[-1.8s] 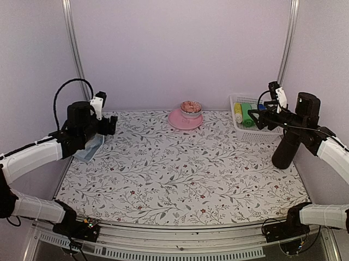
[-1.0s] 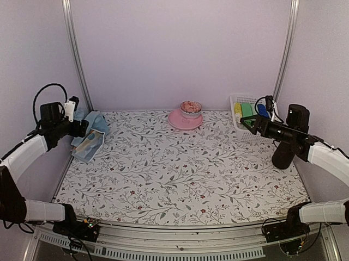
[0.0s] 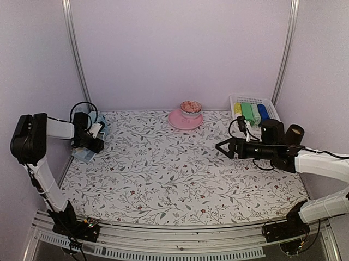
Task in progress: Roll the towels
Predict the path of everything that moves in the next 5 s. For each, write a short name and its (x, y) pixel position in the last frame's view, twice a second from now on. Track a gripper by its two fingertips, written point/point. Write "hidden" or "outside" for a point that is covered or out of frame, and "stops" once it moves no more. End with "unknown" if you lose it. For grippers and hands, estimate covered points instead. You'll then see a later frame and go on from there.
polka-dot towel: (88, 146) (88, 146) (92, 144) (108, 146) (132, 152) (132, 151) (133, 151) (145, 157) (166, 165) (174, 169) (174, 169)
robot's left gripper: (93, 143)/(103, 148) (93, 143)/(100, 147) (98, 144)/(98, 144) (123, 128)/(123, 128) (137, 132)/(137, 132) (138, 131)/(138, 131) (138, 131)/(138, 131) (134, 131)/(141, 139) (129, 131)/(137, 145) (122, 148)/(124, 167) (124, 147)/(122, 162)
robot's right gripper: (216, 147)/(228, 147) (214, 149)/(226, 148) (212, 151)/(224, 149) (202, 155)/(213, 148) (163, 158)/(173, 149) (143, 158)/(151, 151) (142, 157)/(146, 154) (159, 152)/(159, 152) (213, 154)/(213, 153) (221, 159)/(222, 158) (221, 159)/(221, 159)

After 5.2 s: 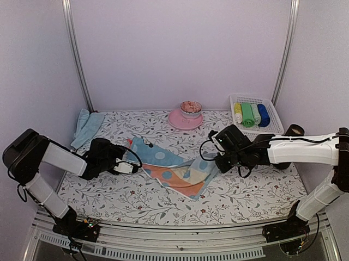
polka-dot towel: (174, 169) (174, 169) (175, 169) (177, 169) (170, 161) (161, 154) (158, 159) (163, 159) (163, 154) (160, 152) (160, 156)
robot's left gripper: (125, 150)/(122, 164) (131, 149)/(126, 159) (134, 158)/(134, 158) (135, 135)/(135, 135) (119, 122)/(119, 122) (97, 125)/(97, 125) (87, 128)/(87, 128) (108, 140)/(108, 140) (115, 135)/(115, 135) (111, 133)/(111, 134) (107, 138)/(107, 138)
robot's right gripper: (220, 159)/(220, 158) (219, 158)/(219, 158) (219, 157)/(220, 157) (221, 156)/(221, 155) (213, 140)/(213, 139) (221, 140)/(221, 140) (218, 141)/(218, 141) (219, 132)/(219, 132) (212, 134)/(212, 134) (208, 133)/(208, 133) (209, 143)/(209, 143)

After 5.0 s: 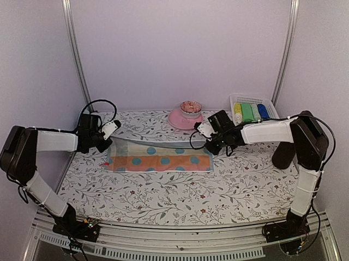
polka-dot towel: (160, 156) (159, 161) stops
robot's left gripper: (107, 138)/(107, 138) (107, 150)/(107, 150) (108, 159)/(108, 159) (107, 163)/(107, 164) (106, 161)/(107, 164) (100, 155)/(106, 171) (93, 140)/(102, 155) (101, 137)/(110, 148) (101, 142)/(110, 153) (99, 137)/(110, 152) (103, 127)/(115, 143)
robot's right gripper: (209, 143)/(209, 143) (213, 162)/(213, 161) (212, 166)/(212, 166) (212, 169)/(213, 169) (210, 173)/(213, 170) (206, 173)/(212, 165) (210, 157)/(217, 151) (205, 155)/(211, 152) (206, 157)/(212, 155) (209, 155)/(217, 152) (209, 152)/(221, 150)

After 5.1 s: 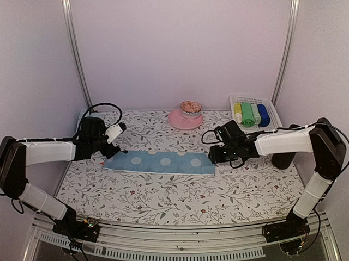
polka-dot towel: (159, 163) (159, 163) (159, 162) (162, 162) (182, 159) (183, 157) (174, 157) (167, 158) stops
robot's left gripper: (106, 130)/(117, 146) (105, 139)/(117, 156) (103, 138)/(116, 155) (102, 136)/(115, 153) (101, 136)/(115, 153) (102, 139)/(115, 156) (100, 139)/(113, 156) (99, 139)/(112, 156) (99, 139)/(112, 156) (100, 141)/(113, 157) (126, 130)/(136, 143)
robot's right gripper: (209, 156)/(220, 155) (207, 164)/(215, 165) (207, 165)/(215, 166) (208, 164)/(209, 164) (239, 150)/(240, 150) (219, 140)/(220, 140) (178, 137)/(179, 137) (162, 143)/(162, 143) (159, 150)/(159, 150) (150, 153)/(156, 152) (172, 151)/(178, 150)

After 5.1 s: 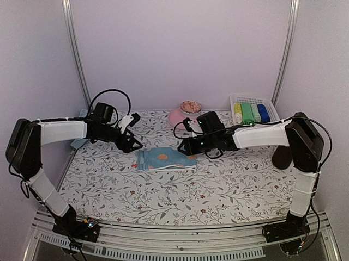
robot's left gripper: (134, 137)/(142, 147) (141, 150)/(148, 153) (141, 157)/(147, 159) (143, 159)/(149, 160) (144, 160)/(147, 160) (146, 160)/(146, 160) (145, 152)/(145, 152) (140, 151)/(140, 151) (140, 154)/(140, 154) (140, 156)/(140, 156) (139, 159)/(140, 159)
robot's right gripper: (178, 150)/(184, 149) (182, 153)/(188, 151) (184, 154)/(191, 153) (185, 155)/(191, 153) (184, 155)/(191, 154) (184, 155)/(191, 154) (186, 155)/(193, 154) (187, 155)/(193, 153) (187, 155)/(193, 153) (182, 156)/(187, 155) (185, 162)/(188, 160)

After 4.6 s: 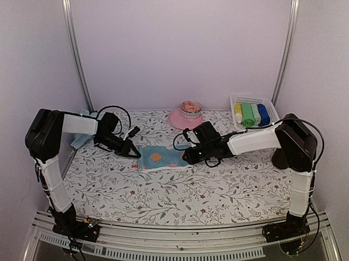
polka-dot towel: (165, 158) (165, 158) (165, 158) (166, 158) (166, 158) (166, 158) (167, 159) (170, 162) (172, 165) (175, 168) (179, 166)
robot's left gripper: (140, 156)/(140, 156) (137, 161)/(140, 161) (133, 147)/(140, 149) (139, 146)/(144, 149) (138, 144)/(143, 148) (138, 147)/(142, 150) (136, 145)/(144, 152) (119, 134)/(133, 144) (96, 140)/(110, 147) (94, 144)/(106, 152) (94, 142)/(107, 151)
robot's right gripper: (183, 158)/(186, 157) (186, 162)/(189, 161) (187, 164)/(191, 163) (192, 165)/(195, 164) (182, 145)/(185, 144) (186, 147)/(190, 146) (190, 148)/(193, 148) (200, 154)/(204, 154) (200, 170)/(206, 168) (167, 142)/(176, 138) (170, 150)/(178, 146)

